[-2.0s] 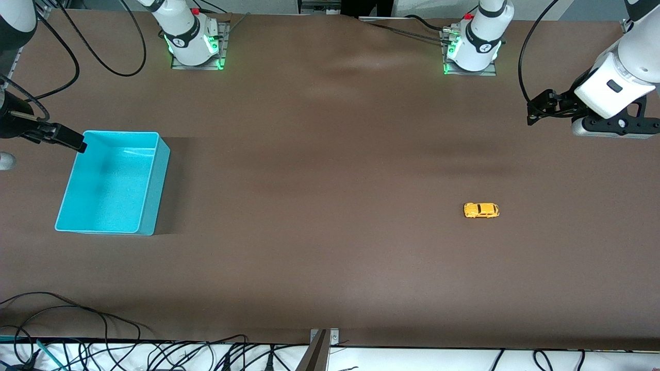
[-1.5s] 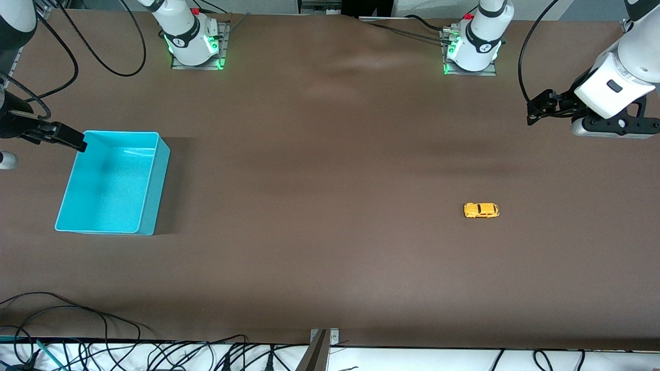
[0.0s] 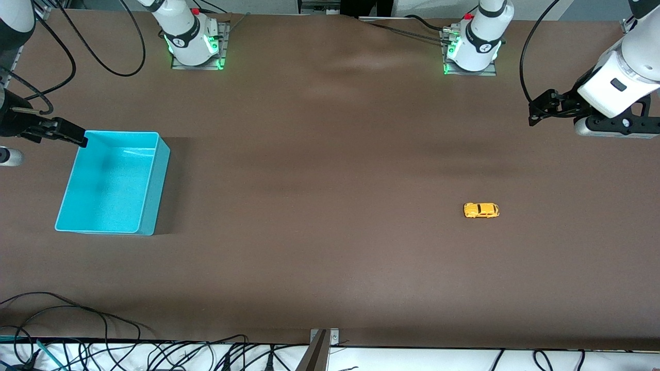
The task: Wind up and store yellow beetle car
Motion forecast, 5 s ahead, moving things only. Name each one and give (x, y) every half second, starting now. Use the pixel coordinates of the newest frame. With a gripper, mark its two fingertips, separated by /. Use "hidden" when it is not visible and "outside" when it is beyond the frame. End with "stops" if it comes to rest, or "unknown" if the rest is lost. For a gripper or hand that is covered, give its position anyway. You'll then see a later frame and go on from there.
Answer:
yellow beetle toy car: (481, 210) (481, 210) (481, 210) (481, 210) (481, 210) (481, 210) (481, 210) (481, 210) (481, 210) (481, 208) (505, 210)
robot's left gripper: (532, 122)/(573, 123) (530, 119)/(571, 122) (529, 117)/(569, 119) (509, 126)/(547, 137) (500, 155)/(527, 178) (492, 178)/(506, 206) (488, 195)/(493, 222) (485, 196)/(488, 222) (483, 202)/(484, 215) (484, 202)/(484, 215) (508, 204)/(509, 216)

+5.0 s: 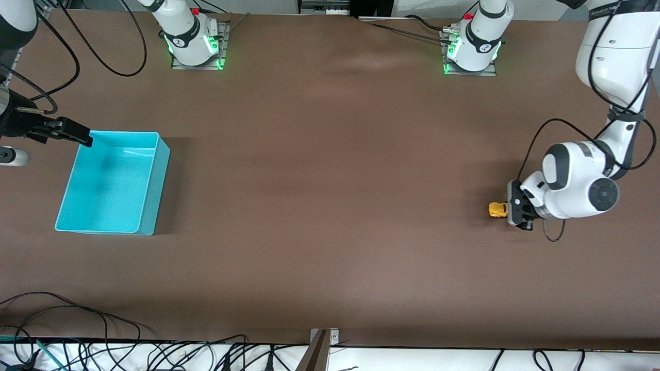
yellow beetle toy car: (505, 210) (535, 210) (552, 210) (556, 209) (532, 208) (425, 199) (266, 180) (196, 170) stops
robot's left gripper: (508, 204)/(509, 216) (539, 204)/(541, 217) (557, 204)/(559, 216) (561, 204)/(563, 216) (559, 199)/(560, 220) (567, 194)/(565, 224) (557, 190)/(555, 222) (556, 179)/(559, 213) (550, 172)/(571, 204) (518, 143)/(555, 165) (532, 112)/(574, 122)
robot's right gripper: (48, 139)/(88, 143) (48, 139)/(88, 143) (48, 139)/(88, 143) (48, 139)/(88, 143) (48, 139)/(88, 143) (48, 139)/(88, 143) (48, 139)/(88, 143) (48, 139)/(88, 143) (69, 145)/(108, 147) (123, 173)/(155, 163) (159, 190)/(177, 165)

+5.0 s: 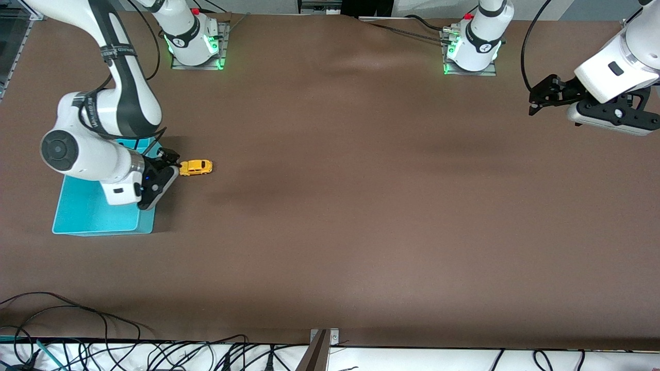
yellow beetle toy car: (196, 167) (196, 167) (196, 167) (195, 167) (192, 169) (190, 170) (148, 154) (120, 162) (109, 172) (115, 175) (119, 176)
robot's right gripper: (159, 190)/(177, 165) (177, 182)/(184, 155) (191, 179)/(194, 153) (194, 180)/(196, 158) (196, 175)/(196, 165) (189, 174)/(190, 163) (153, 157)/(155, 144) (91, 163)/(96, 150) (109, 180)/(113, 168) (116, 181)/(120, 170) (112, 187)/(119, 167)

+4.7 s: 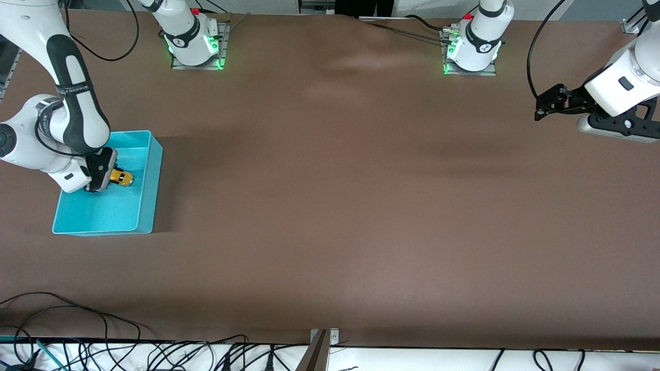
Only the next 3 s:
robot's right gripper: (116, 182)/(119, 171) (105, 194)/(116, 169) (56, 183)/(81, 158) (42, 158)/(80, 148) (42, 149)/(82, 145) (39, 144)/(80, 142) (39, 132)/(81, 131)

